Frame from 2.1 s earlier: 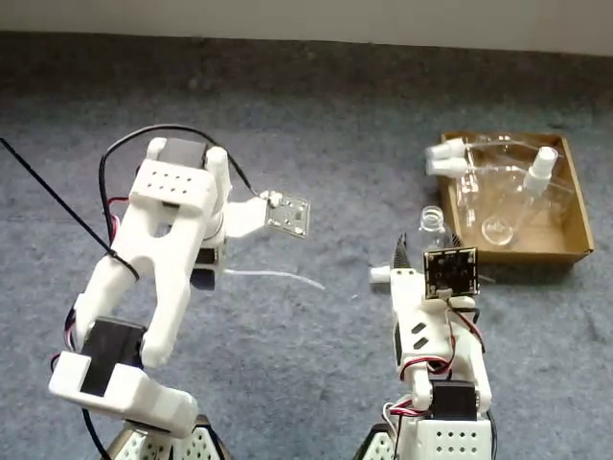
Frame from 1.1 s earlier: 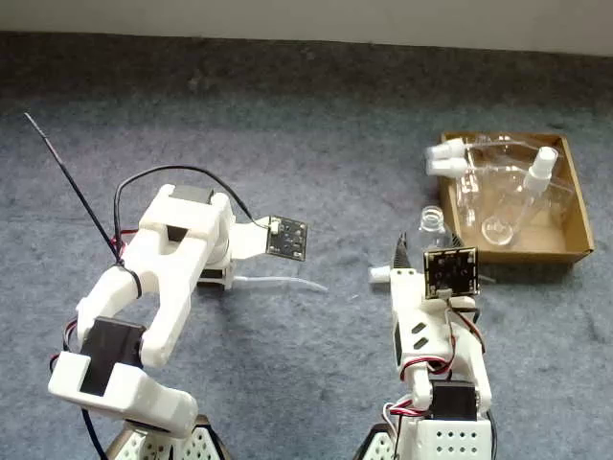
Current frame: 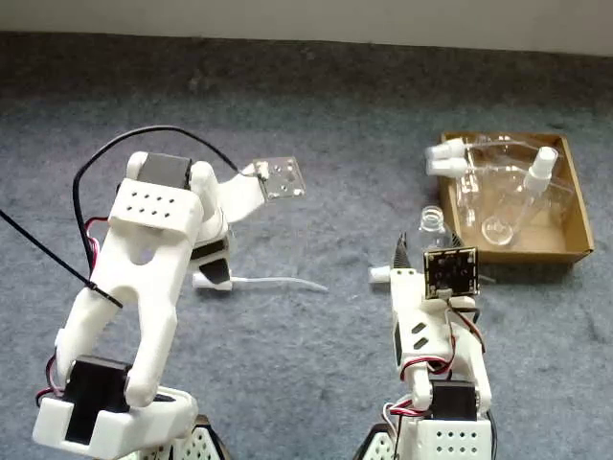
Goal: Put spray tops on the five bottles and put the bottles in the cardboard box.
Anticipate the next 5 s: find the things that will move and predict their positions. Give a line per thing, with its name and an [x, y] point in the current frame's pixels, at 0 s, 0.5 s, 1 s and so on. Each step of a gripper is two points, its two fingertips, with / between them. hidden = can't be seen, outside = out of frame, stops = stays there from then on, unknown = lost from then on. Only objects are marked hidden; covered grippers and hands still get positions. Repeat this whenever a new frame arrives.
left gripper: [203, 242]/[219, 283] [195, 251]/[246, 255] [198, 293]/[245, 276] [207, 289]/[252, 270] [208, 296]/[249, 277] [211, 292]/[249, 271] [212, 291]/[248, 268] [213, 292]/[246, 267] [214, 288]/[242, 265] [212, 283]/[243, 261] [206, 279]/[246, 259]

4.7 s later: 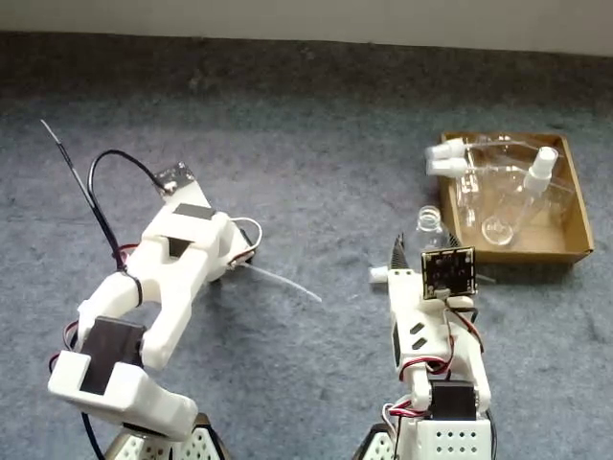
white spray top with tube: [245, 266] [245, 271] [245, 272] [245, 272] [245, 272] [239, 276] [245, 246] [254, 206] [263, 167] [284, 142] [307, 120]
clear plastic bottle: [425, 248] [425, 248] [425, 248] [425, 248] [425, 248] [425, 248] [406, 251] [383, 253] [359, 256] [355, 251] [355, 243]
left gripper: [211, 282]/[245, 259] [204, 277]/[247, 260] [204, 280]/[242, 255] [210, 280]/[238, 249] [215, 278]/[237, 249] [218, 275]/[232, 256] [226, 240]/[244, 228] [234, 198]/[261, 191] [243, 155]/[278, 153] [262, 124]/[304, 127] [284, 96]/[331, 103]
right gripper: [400, 234]/[450, 233] [400, 234]/[449, 233] [400, 234]/[449, 233] [400, 234]/[449, 233] [400, 234]/[449, 233] [400, 234]/[449, 233] [380, 236]/[427, 231] [354, 239]/[400, 228] [329, 242]/[372, 225] [324, 236]/[369, 219] [324, 228]/[371, 212]

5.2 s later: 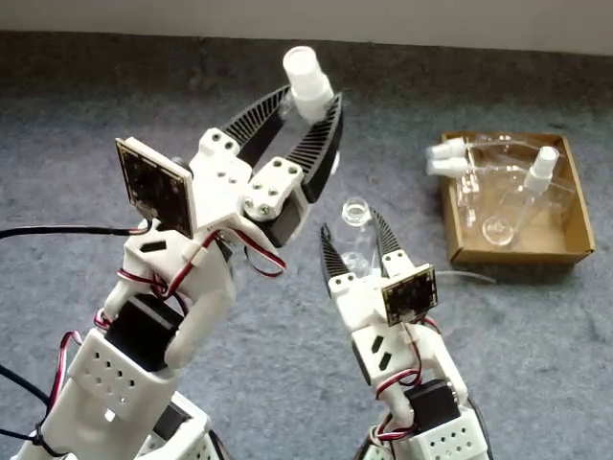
white spray top with tube: [317, 111] [354, 131] [351, 126] [349, 138] [343, 141] [339, 147] [347, 172] [351, 198] [351, 202] [352, 206] [356, 214]
left gripper: [292, 85]/[342, 93] [330, 106]/[379, 121] [325, 99]/[376, 113] [326, 113]/[374, 129] [319, 117]/[368, 133] [315, 123]/[363, 138] [328, 151]/[368, 166] [333, 179]/[367, 196] [334, 182]/[368, 199] [336, 186]/[369, 203] [341, 198]/[373, 214]

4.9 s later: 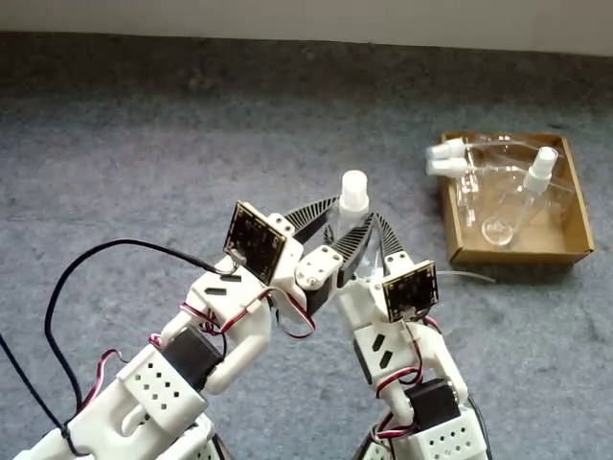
white spray top with tube: [355, 213] [356, 219] [358, 223] [361, 222] [365, 216] [386, 210] [432, 209] [485, 212] [539, 216] [581, 214] [597, 206]
clear plastic bottle: [357, 242] [358, 243] [358, 244] [360, 244] [363, 243] [384, 239] [426, 240] [478, 242] [530, 244] [565, 246] [578, 240]
left gripper: [341, 196]/[373, 213] [342, 203]/[374, 219] [345, 204]/[376, 224] [344, 207]/[379, 233] [340, 210]/[382, 241] [311, 218]/[353, 247] [252, 242]/[296, 260] [233, 254]/[266, 265] [226, 263]/[245, 268] [226, 267]/[242, 270] [227, 269]/[243, 272]
right gripper: [328, 225]/[375, 213] [329, 224]/[374, 211] [330, 224]/[375, 211] [332, 226]/[378, 211] [336, 229]/[382, 211] [356, 218]/[404, 209] [402, 211]/[450, 212] [457, 207]/[509, 214] [513, 204]/[569, 216] [553, 208]/[602, 226] [566, 207]/[611, 227]

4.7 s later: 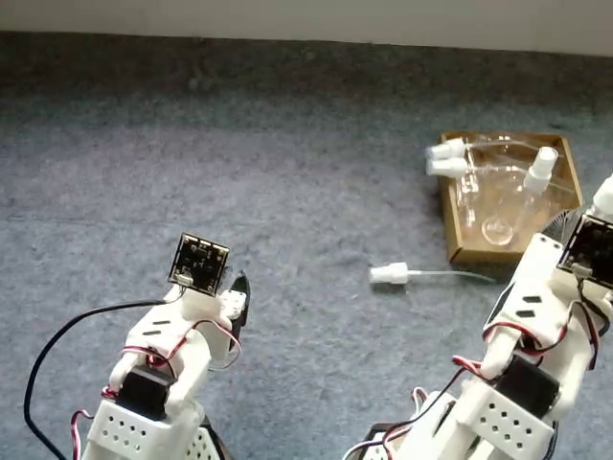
white spray top with tube: [597, 213] [598, 202] [598, 191] [603, 191] [609, 195] [609, 193] [608, 190] [607, 187] [606, 182] [606, 178] [610, 168]
clear plastic bottle: [578, 247] [579, 236] [580, 224] [588, 217] [595, 213] [595, 211] [593, 210] [590, 208] [590, 205] [590, 201] [597, 178]
right gripper: [567, 210]/[611, 230] [566, 206]/[611, 225] [565, 202]/[608, 220] [576, 191]/[611, 211] [585, 183]/[611, 206] [584, 182]/[611, 205] [581, 182]/[611, 204] [577, 181]/[611, 202] [575, 179]/[611, 199] [573, 176]/[611, 196] [589, 148]/[611, 172]

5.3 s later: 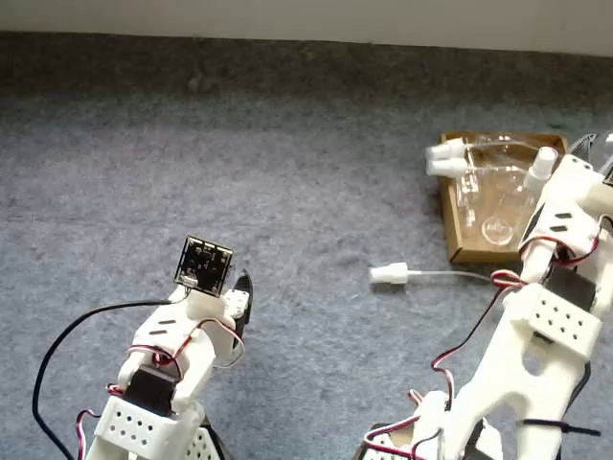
white spray top with tube: hidden hidden hidden [601, 166] [597, 168] [594, 177] [592, 177] [593, 177] [594, 180] stops
clear plastic bottle: [601, 164] [610, 153] [598, 169] [586, 184] [577, 194] [573, 203] [572, 206] stops
right gripper: [596, 134]/[611, 159] [607, 125]/[611, 150] [593, 139]/[611, 164] [579, 153]/[610, 177] [566, 167]/[603, 188] [562, 177]/[597, 198] [561, 179]/[595, 201] [560, 180]/[599, 205] [560, 183]/[607, 213] stops

